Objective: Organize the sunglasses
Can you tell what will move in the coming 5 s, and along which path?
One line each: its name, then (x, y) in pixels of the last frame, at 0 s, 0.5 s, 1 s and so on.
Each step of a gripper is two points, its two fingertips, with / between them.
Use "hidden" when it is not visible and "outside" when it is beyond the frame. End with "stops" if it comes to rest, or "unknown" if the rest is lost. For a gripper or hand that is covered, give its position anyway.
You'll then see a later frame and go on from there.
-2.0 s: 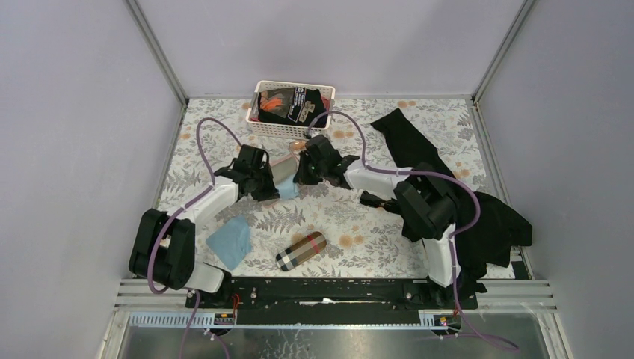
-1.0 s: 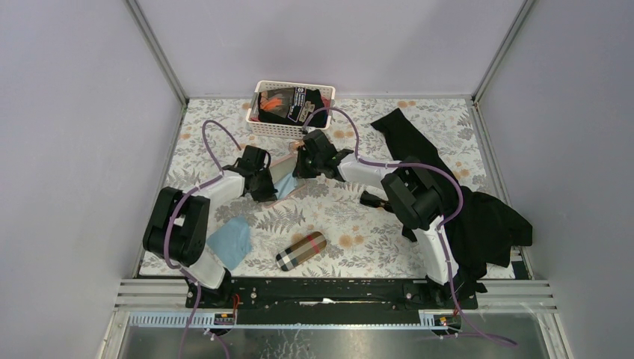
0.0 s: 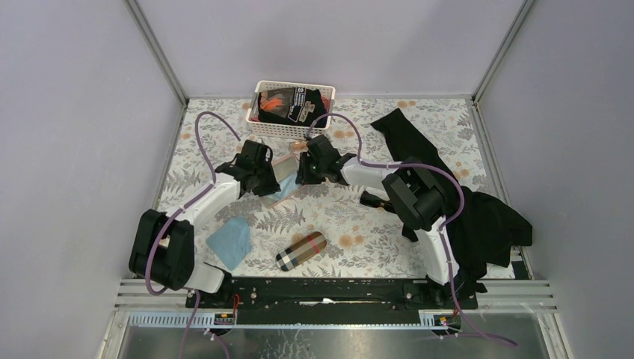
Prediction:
robot's left gripper: (275, 190)/(278, 188) (276, 192)/(277, 191) (271, 198)/(272, 198) (273, 178)/(277, 176) (293, 188)/(299, 187) (305, 202)/(311, 202) (306, 204)/(312, 204) (307, 204)/(313, 204) (307, 204)/(313, 204) (307, 204)/(313, 204) (299, 200)/(309, 200)
robot's right gripper: (297, 181)/(301, 181) (296, 178)/(299, 178) (297, 180)/(299, 180) (296, 165)/(303, 165) (363, 183)/(379, 184) (379, 203)/(397, 206) (375, 201)/(389, 197) (377, 199)/(385, 196) (377, 201)/(386, 197) (379, 206)/(387, 203) (379, 199)/(379, 199)

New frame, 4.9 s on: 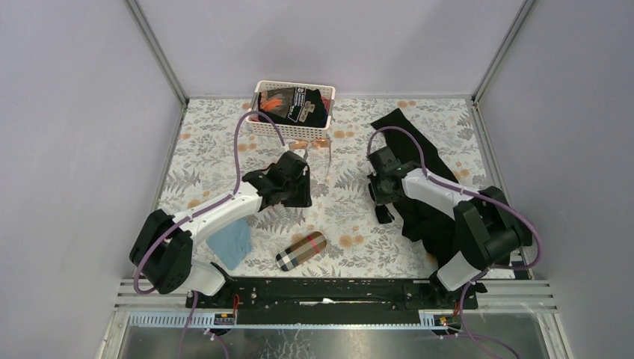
black sunglasses: (379, 203) (347, 207) (325, 207) (323, 207) (324, 210) (327, 216) (331, 215) stops
robot's left gripper: (303, 203)/(311, 203) (291, 190)/(314, 186) (296, 193)/(314, 188) (302, 204)/(313, 193) (297, 183)/(313, 180) (298, 166)/(322, 177) (301, 194)/(325, 184) (310, 201)/(330, 187) (318, 208)/(334, 197) (323, 209)/(333, 203) (327, 207)/(332, 204)
robot's right gripper: (381, 202)/(381, 202) (342, 202)/(342, 202) (323, 205)/(323, 205) (322, 205)/(322, 205) (324, 210)/(324, 210) (326, 214)/(326, 215) (333, 208)/(333, 208) (335, 214)/(335, 214) stops

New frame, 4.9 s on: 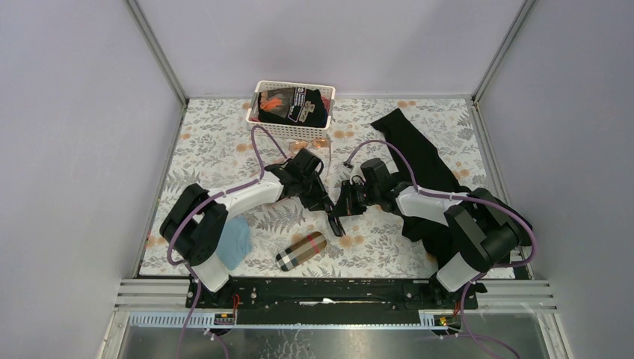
black sunglasses: (333, 215) (333, 213) (331, 209) (325, 201) (301, 184) (287, 184) (287, 187) (295, 183) (307, 170) (307, 185) (306, 197)
robot's left gripper: (327, 207)/(331, 204) (327, 205)/(331, 202) (326, 203)/(330, 201) (323, 200)/(327, 198) (283, 176)/(285, 172) (271, 181)/(272, 177) (276, 191)/(276, 187) (278, 190)/(278, 186) (294, 169)/(294, 165) (293, 183)/(295, 179) (292, 192)/(294, 188)
robot's right gripper: (332, 215)/(332, 215) (331, 213)/(333, 213) (330, 212)/(334, 212) (330, 199)/(345, 196) (346, 191)/(365, 189) (345, 197)/(363, 194) (344, 207)/(361, 203) (343, 212)/(360, 208) (343, 215)/(359, 211) (339, 211)/(354, 205) (321, 212)/(334, 198)

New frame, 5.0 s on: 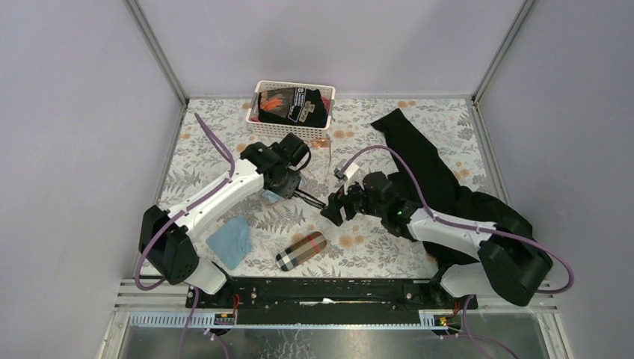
black sunglasses: (306, 197) (303, 196) (302, 197) (303, 198) (303, 198) (310, 208) (319, 220) (324, 226) (327, 229) stops
robot's left gripper: (292, 192)/(294, 188) (289, 191)/(291, 187) (290, 194)/(292, 190) (289, 194)/(291, 190) (285, 202)/(296, 186) (278, 185)/(300, 178) (314, 187)/(328, 201) (319, 206)/(326, 222) (322, 211)/(326, 226) (325, 221)/(327, 230) (327, 225)/(327, 229)
robot's right gripper: (321, 212)/(333, 197) (314, 211)/(323, 199) (302, 207)/(312, 193) (305, 204)/(308, 199) (306, 204)/(308, 200) (315, 212)/(317, 208) (328, 224)/(329, 220) (336, 231)/(337, 227) (340, 234)/(341, 230) stops

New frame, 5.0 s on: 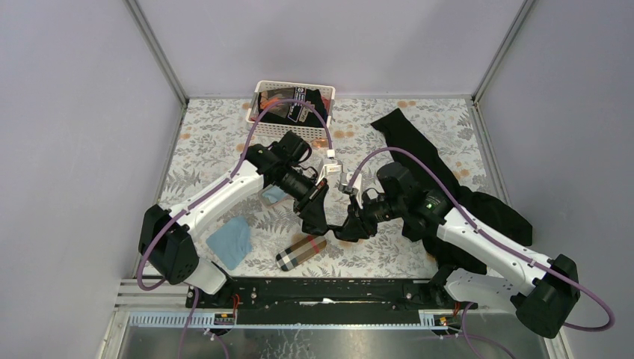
black sunglasses: (327, 230) (327, 229) (325, 223) (306, 199) (288, 187) (287, 190) (286, 189) (285, 189) (285, 182) (285, 187) (285, 187)
robot's left gripper: (327, 226)/(327, 229) (327, 225)/(328, 227) (326, 220)/(327, 222) (299, 194)/(301, 196) (286, 183)/(288, 184) (284, 187)/(286, 189) (282, 185)/(284, 187) (281, 190)/(283, 191) (281, 180)/(283, 182) (281, 185)/(282, 187) (281, 188)/(282, 189)
robot's right gripper: (340, 235)/(341, 230) (340, 234)/(341, 228) (345, 219)/(354, 204) (359, 203)/(376, 189) (353, 206)/(370, 192) (350, 207)/(367, 193) stops

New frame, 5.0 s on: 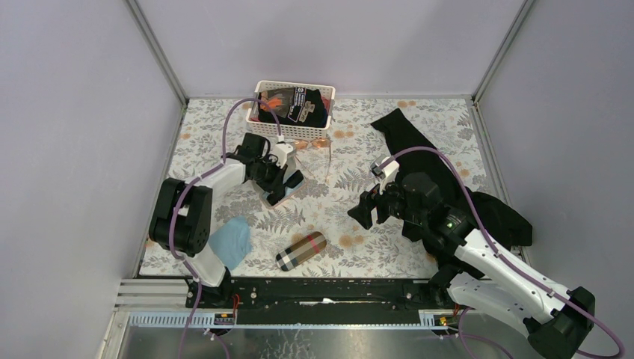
robot's left gripper: (281, 188)/(282, 189) (277, 181)/(282, 185) (277, 175)/(283, 180) (270, 155)/(277, 158) (246, 151)/(254, 150) (253, 159)/(259, 158) (258, 158)/(264, 157) (261, 161)/(267, 160) (265, 162)/(270, 161) (267, 164)/(272, 163) (268, 171)/(274, 170)
robot's right gripper: (348, 211)/(364, 197) (348, 212)/(364, 197) (346, 212)/(362, 198) (324, 209)/(331, 206) (303, 207)/(308, 207) (290, 201)/(297, 203) (285, 196)/(290, 199) (280, 190)/(286, 193) (272, 183)/(278, 185) (281, 186)/(289, 188) (283, 182)/(291, 187)

